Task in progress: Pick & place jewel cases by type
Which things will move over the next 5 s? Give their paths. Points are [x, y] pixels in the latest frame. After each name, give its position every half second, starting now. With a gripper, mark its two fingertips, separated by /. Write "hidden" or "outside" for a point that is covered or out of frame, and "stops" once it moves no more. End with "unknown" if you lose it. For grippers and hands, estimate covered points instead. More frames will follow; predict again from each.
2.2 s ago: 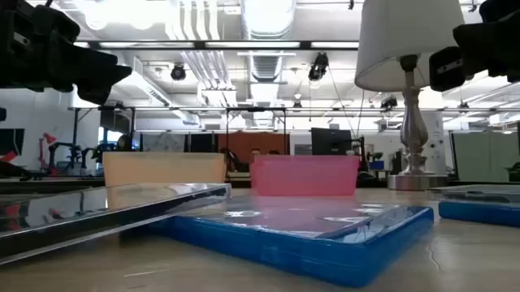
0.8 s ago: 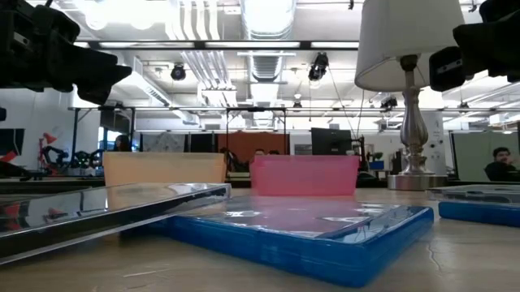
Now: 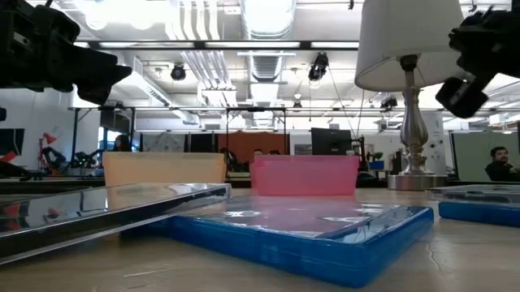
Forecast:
clear CD jewel case: [494, 194] [494, 194] [494, 194] [494, 194] [494, 194] [494, 194] [494, 194] [493, 194] [489, 194] [484, 194] [457, 194]
robot's left gripper: [127, 76]/[114, 68] [127, 76]/[114, 68] [136, 77]/[131, 71] [134, 46]/[129, 25] [139, 62]/[136, 43] [155, 13]/outside [231, 13]/outside [253, 39]/[258, 12] [252, 45]/[258, 19] [253, 48]/[260, 23] [269, 81]/[278, 58]
robot's right gripper: [452, 36]/[452, 36] [410, 47]/[410, 47] [405, 27]/[405, 27] [386, 79]/[386, 80] [390, 112]/[398, 135] [453, 124]/[462, 137] outside outside outside outside outside

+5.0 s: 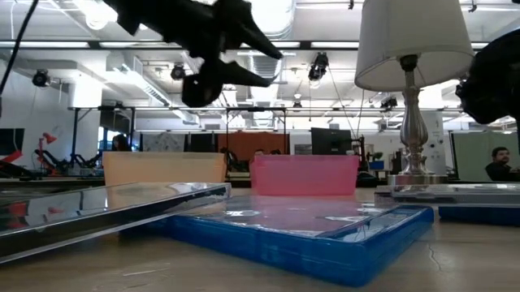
clear CD jewel case: [457, 194] [457, 194] [459, 194] [461, 194] [461, 192] [452, 180] [442, 167] [409, 147] [282, 98] [185, 97] [168, 130]
blue Blu-ray case: [505, 213] [505, 213] [497, 212] [489, 211] [483, 211] stops
robot's left gripper: [269, 81]/[278, 58] [334, 153]/[351, 128] [353, 204]/[376, 183] [390, 176]/[409, 150] [367, 202]/[389, 179] [395, 173]/[413, 146] [393, 168]/[408, 145] [384, 138]/[385, 137] [278, 73]/[278, 73] [177, 81]/[177, 81] [161, 117]/[161, 117]
robot's right gripper: outside outside outside outside outside outside outside [516, 134]/outside [501, 119]/[511, 134] [500, 129]/[510, 142] [494, 129]/[504, 142]

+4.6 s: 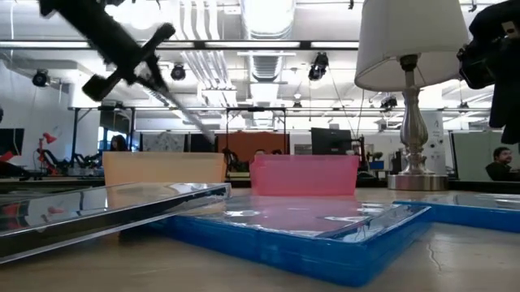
clear CD jewel case: [179, 109] [165, 135] [174, 157] [154, 191] stops
clear CD jewel case with black tray: [99, 211] [99, 211] [99, 211] [99, 211] [99, 211] [99, 211] [101, 211] [103, 212] [104, 213] [104, 213] [112, 211]
robot's left gripper: [169, 92]/[169, 92] [161, 119]/[161, 119] [162, 138]/[172, 131] [129, 92]/[143, 87] [90, 94]/[99, 85] [70, 86]/[79, 61] outside outside outside outside outside
robot's right gripper: [497, 129]/[507, 142] [494, 129]/[504, 142] [493, 129]/[504, 141] [493, 130]/[504, 142] [473, 116]/[481, 131] [433, 138]/[441, 154] [313, 136]/[321, 152] [258, 136]/[263, 153] [209, 141]/[221, 178] [183, 129]/[196, 169] [171, 141]/[184, 178]

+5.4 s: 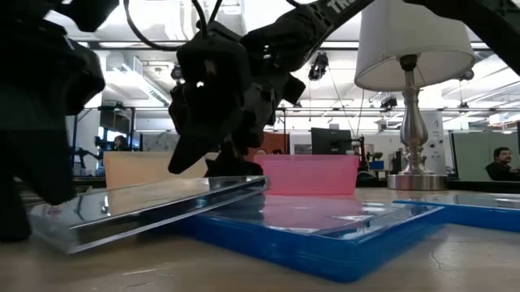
clear CD jewel case with black tray: [142, 205] [171, 186] [180, 134] [197, 107] [180, 135] [164, 164] [151, 188] stops
blue Blu-ray case: [301, 226] [329, 230] [357, 221] stops
robot's left gripper: [33, 245]/[73, 216] [83, 239]/[114, 216] [59, 114]/[84, 85] outside outside outside outside [68, 17]/outside [92, 58]/[108, 16] [129, 121]/[149, 78] [179, 189]/[208, 152]
robot's right gripper: [179, 181]/[196, 216] [180, 153]/[193, 187] [198, 114]/[198, 115] [204, 97]/[204, 98] [189, 124]/[190, 124] [173, 143]/[185, 153] [225, 125]/[240, 132] [294, 124]/[295, 137] [354, 122]/[364, 142] [352, 191]/[371, 210] [350, 200]/[367, 223]

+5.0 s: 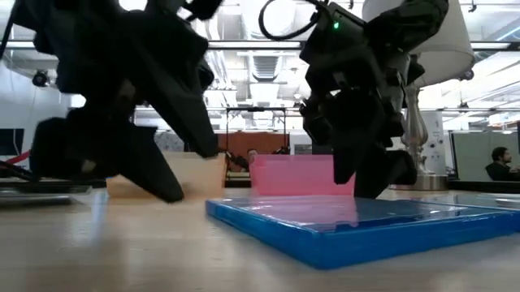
blue Blu-ray case: [357, 221] [346, 205] [334, 188] [323, 146] [316, 105] [302, 129] [295, 150] [306, 177] [312, 191] stops
robot's left gripper: [179, 189]/[208, 152] [196, 236]/[228, 202] [206, 218]/[234, 188] [176, 121]/[195, 97] [187, 34]/[201, 8] [187, 36]/[200, 9] [183, 31]/[197, 4] [178, 38]/[192, 13] [176, 43]/[189, 19] [179, 51]/[191, 22] [175, 63]/[186, 30]
robot's right gripper: [350, 200]/[367, 223] [335, 162]/[346, 200] [311, 149]/[325, 184] [304, 136]/[305, 137] [318, 69]/[319, 70] [293, 112]/[294, 113] [289, 146]/[290, 147] [294, 134]/[310, 141] [343, 101]/[351, 113] outside/[502, 136] outside

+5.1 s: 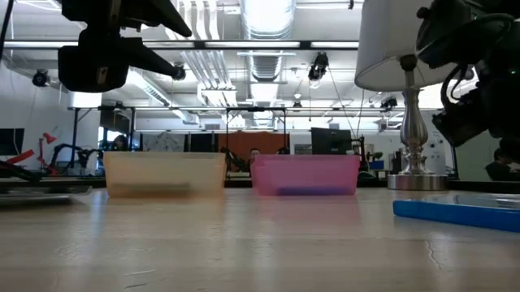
blue Blu-ray case: [483, 211] [448, 230] [439, 235] [439, 235] [439, 235] [431, 235] [417, 217] [389, 186] [336, 133] [290, 103] [298, 132]
robot's left gripper: [174, 64]/[185, 31] [182, 103]/[198, 71] [232, 127]/[251, 93] [259, 165]/[275, 139] [275, 220]/[293, 190] [295, 236]/[320, 212] [322, 258]/[352, 231] [369, 196]/[391, 165] [343, 105]/[343, 105] [272, 105]/[273, 105] [281, 142]/[292, 132]
robot's right gripper: outside [433, 149]/[442, 183] outside outside outside outside outside [506, 211]/outside [496, 140]/[516, 163] [447, 126]/[470, 149] [438, 126]/[460, 148]

